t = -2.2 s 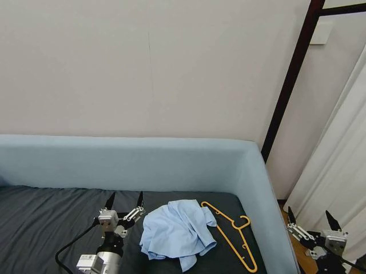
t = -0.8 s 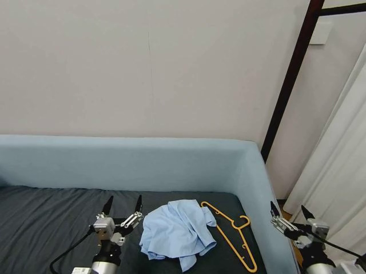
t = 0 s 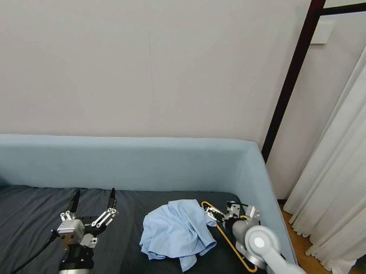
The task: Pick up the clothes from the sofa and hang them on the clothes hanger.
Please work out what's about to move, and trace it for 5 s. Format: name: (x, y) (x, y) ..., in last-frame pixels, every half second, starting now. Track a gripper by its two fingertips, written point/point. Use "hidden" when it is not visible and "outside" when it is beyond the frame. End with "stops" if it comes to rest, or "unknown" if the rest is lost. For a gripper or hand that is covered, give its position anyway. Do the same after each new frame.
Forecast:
light blue shirt: (177, 232) (177, 232) (177, 232) (177, 232) (177, 232) (177, 231) (177, 228) (190, 196) (206, 153) (204, 171) (197, 210)
robot's left gripper: (80, 193)/(112, 190) (72, 193)/(105, 191) (71, 194)/(104, 191) (70, 194)/(103, 192) (70, 195)/(103, 192) (70, 195)/(103, 191) (70, 193)/(104, 190) (70, 191)/(102, 187) (66, 188)/(98, 184) (65, 187)/(96, 183) (43, 196)/(73, 187)
robot's right gripper: (223, 216)/(207, 207) (208, 213)/(191, 209) (201, 212)/(185, 214) (202, 213)/(188, 218) (197, 215)/(191, 217) (196, 215)/(195, 215) (197, 183)/(197, 183) (202, 135)/(202, 135) (217, 70)/(217, 70) (203, 97)/(203, 97) (175, 201)/(175, 201)

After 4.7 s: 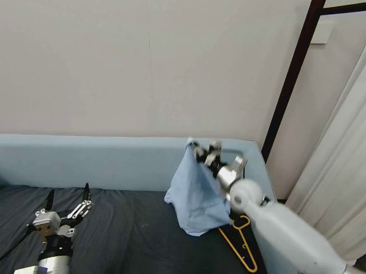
light blue shirt: (198, 195) (196, 221) (193, 230) (191, 231) (190, 232) (190, 232) (190, 232) (190, 232) (186, 231) (200, 196) (228, 171)
robot's left gripper: (55, 191)/(86, 185) (42, 202)/(72, 193) (46, 205)/(76, 195) (43, 205)/(73, 195) (50, 201)/(80, 192) (51, 202)/(81, 193) (48, 203)/(79, 194) (48, 203)/(78, 194) (49, 201)/(79, 191) (56, 195)/(85, 186) (59, 191)/(87, 182)
robot's right gripper: (191, 136)/(191, 136) (167, 226)/(167, 226) (156, 243)/(155, 244) (167, 243)/(155, 246) (204, 223)/(187, 216) (219, 226)/(204, 217) (213, 223)/(205, 220) (209, 217)/(209, 217) (209, 185)/(209, 185) (226, 122)/(226, 122) (259, 64)/(259, 64)

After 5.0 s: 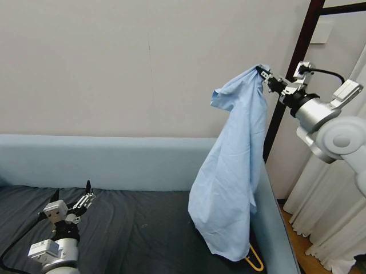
light blue shirt: (228, 171) (211, 202) (199, 224) (196, 230) (195, 232) (195, 232) (195, 232) (194, 231) (194, 229) (198, 215) (202, 202)
robot's left gripper: (59, 191)/(87, 182) (48, 193)/(77, 183) (28, 203)/(60, 192) (34, 209)/(64, 198) (47, 207)/(76, 199) (53, 208)/(80, 201) (54, 207)/(82, 199) (49, 208)/(77, 200) (53, 206)/(81, 199) (52, 206)/(80, 198) (59, 203)/(86, 195)
robot's right gripper: (259, 64)/(259, 64) (207, 128)/(207, 128) (159, 212)/(159, 212) (147, 232)/(144, 234) (158, 208)/(144, 212) (204, 212)/(189, 224) (209, 219)/(202, 238) (210, 210)/(205, 225) (205, 208)/(203, 213) (201, 197)/(201, 197) (206, 153)/(206, 153)

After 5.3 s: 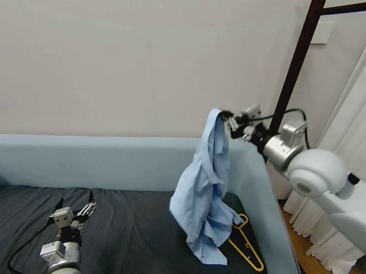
light blue shirt: (205, 194) (223, 164) (234, 190) (228, 225) (212, 242) (211, 243) stops
robot's left gripper: (63, 200)/(90, 192) (68, 197)/(94, 190) (72, 196)/(98, 189) (66, 201)/(93, 194) (55, 208)/(83, 200) (58, 209)/(85, 202) (60, 210)/(87, 203) (49, 215)/(77, 207) (39, 215)/(69, 207) (42, 215)/(71, 207) (45, 216)/(74, 207)
robot's right gripper: (219, 112)/(219, 112) (259, 63)/(259, 63) (274, 89)/(273, 89) (216, 177)/(216, 177) (182, 202)/(182, 202) (169, 208)/(161, 210) (191, 214)/(177, 226) (185, 224)/(173, 236) (185, 228)/(179, 234) (182, 230)/(180, 232) (181, 224)/(181, 224)

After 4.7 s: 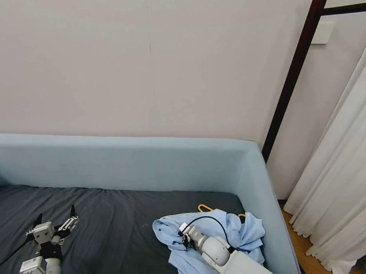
light blue shirt: (210, 243) (209, 243) (208, 240) (208, 240) (208, 240) (209, 237) (207, 223) (203, 201) (203, 195) (201, 193) (197, 193)
robot's left gripper: (42, 215)/(71, 206) (62, 217)/(88, 210) (113, 221)/(132, 218) (149, 239)/(163, 237) (170, 251)/(183, 245) (170, 250)/(183, 243) (153, 240)/(168, 236) (149, 217)/(168, 219) (154, 196)/(175, 201) (165, 188)/(183, 191) (178, 186)/(196, 188)
robot's right gripper: (182, 231)/(182, 231) (181, 216)/(181, 216) (181, 200)/(181, 200) (182, 200)/(182, 200) (183, 199)/(183, 199) (185, 198)/(185, 198) (188, 157)/(188, 157) (201, 116)/(201, 116) (190, 92)/(190, 92) (182, 100)/(181, 100) (181, 103)/(180, 103)

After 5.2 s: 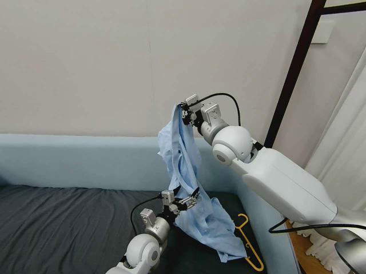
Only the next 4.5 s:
light blue shirt: (198, 193) (198, 193) (197, 192) (189, 178) (165, 157) (165, 161) (170, 169) (173, 175) (169, 181) (169, 200)
robot's left gripper: (181, 187)/(198, 188) (186, 189)/(197, 189) (189, 192)/(190, 192) (159, 171)/(160, 171) (128, 118)/(128, 118) (120, 115)/(120, 115) (117, 115)/(117, 115) (113, 119)/(113, 119) (104, 110)/(104, 110) (122, 158)/(122, 158)
robot's right gripper: (181, 104)/(181, 104) (179, 104)/(179, 104) (182, 105)/(182, 105) (196, 88)/(196, 88) (212, 69)/(211, 69) (213, 126)/(213, 126) (215, 110)/(215, 110) (229, 112)/(229, 112) (229, 122)/(229, 122) (217, 163)/(217, 163)

